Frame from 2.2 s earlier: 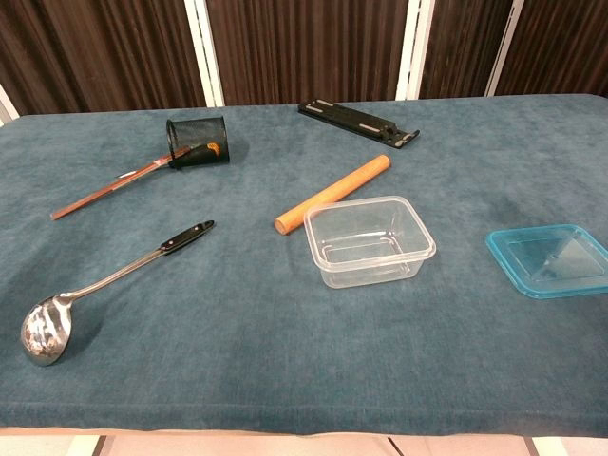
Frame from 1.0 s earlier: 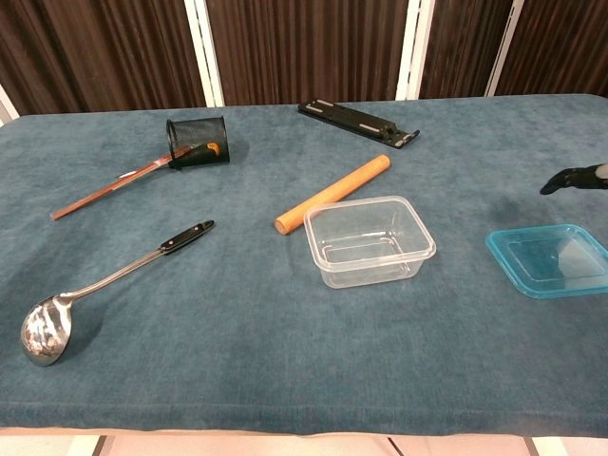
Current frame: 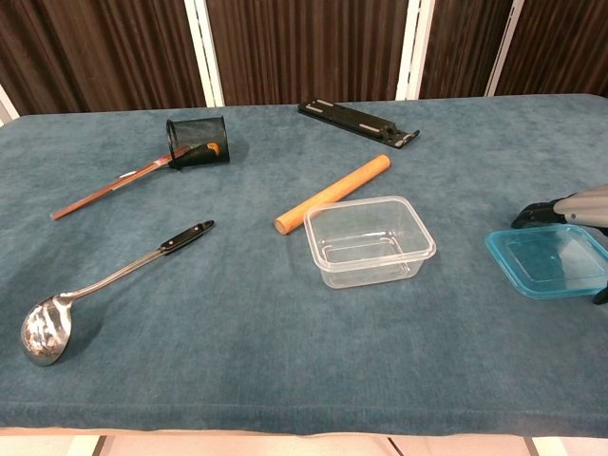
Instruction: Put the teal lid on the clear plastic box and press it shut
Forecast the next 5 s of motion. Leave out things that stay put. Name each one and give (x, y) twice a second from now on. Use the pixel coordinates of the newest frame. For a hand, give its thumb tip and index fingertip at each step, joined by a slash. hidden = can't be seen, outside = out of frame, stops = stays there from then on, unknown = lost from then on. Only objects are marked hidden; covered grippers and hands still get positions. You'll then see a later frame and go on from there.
teal plastic lid: (552, 260) (553, 261) (551, 258) (546, 249) (541, 235) (486, 202) (413, 179) (363, 217) (368, 219) (367, 223) (364, 227)
five-fingered robot hand: (596, 301)/(514, 226) (594, 303)/(515, 229) (590, 299)/(512, 225) (583, 289)/(509, 215) (574, 276)/(507, 201) (517, 244)/(451, 166) (442, 223)/(379, 142) (389, 260)/(333, 182) (392, 261)/(339, 185) (390, 264)/(339, 189) (387, 268)/(337, 193)

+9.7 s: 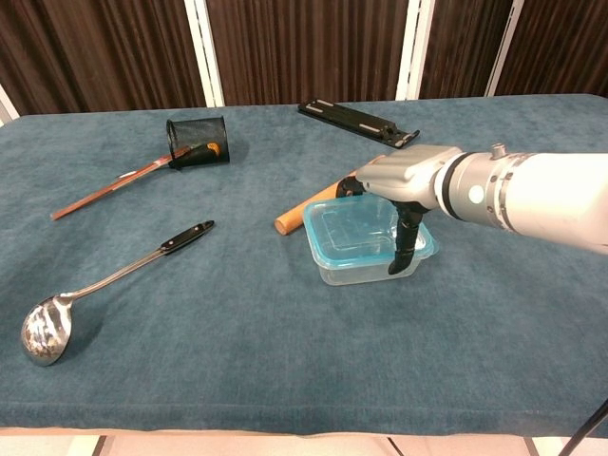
five-fingered robot hand: (390, 273)/(339, 199) (396, 272)/(340, 194) (400, 264)/(344, 185) (424, 255)/(359, 175) (440, 247)/(373, 165) (491, 245)/(435, 187) (499, 269)/(443, 216) (496, 283)/(435, 229) (493, 285)/(432, 231) (510, 276)/(448, 222) (532, 299)/(456, 240)

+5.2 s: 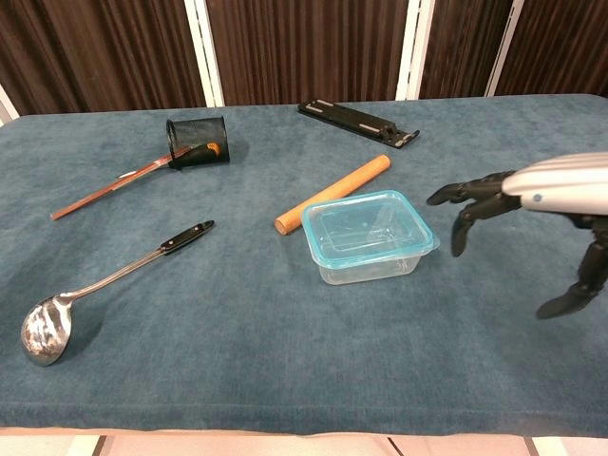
five-fingered robot hand: (539, 315)/(456, 254) (441, 338)/(370, 278) (404, 331)/(341, 273) (400, 326)/(338, 266) (422, 300)/(360, 238) (445, 232)/(399, 177) (440, 251)/(394, 198) (446, 258)/(400, 207) (449, 262)/(403, 210) (454, 259)/(409, 208) (456, 256)/(410, 204)

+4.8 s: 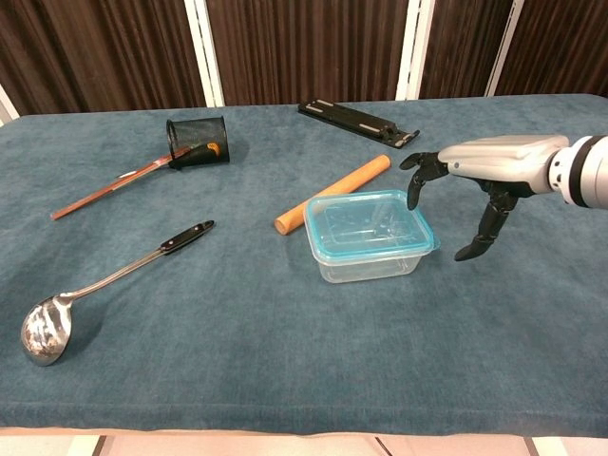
five-fingered robot hand: (457, 258)/(411, 208) (455, 252)/(408, 198) (438, 221)/(392, 165) (412, 240)/(370, 189) (408, 245)/(370, 199) (405, 241)/(373, 203) (406, 242)/(374, 204) (406, 244)/(375, 205) (405, 244)/(375, 204) (386, 240)/(352, 197) (365, 241)/(331, 196)

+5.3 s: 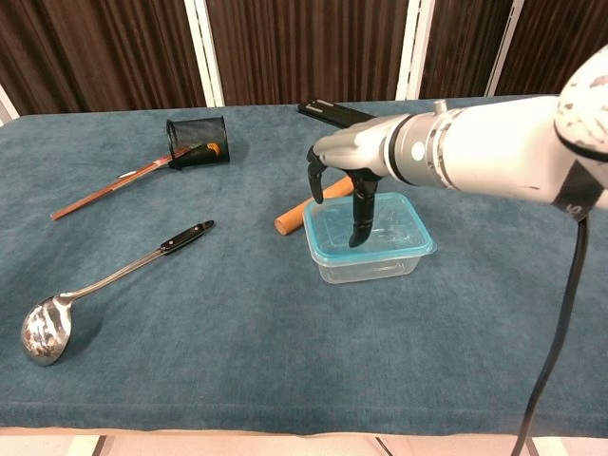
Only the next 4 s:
five-fingered robot hand: (351, 244)/(319, 201) (348, 248)/(317, 205) (346, 250)/(318, 208) (346, 252)/(318, 210) (346, 254)/(319, 212) (346, 256)/(320, 214) (373, 229)/(336, 175) (423, 174)/(367, 89) outside

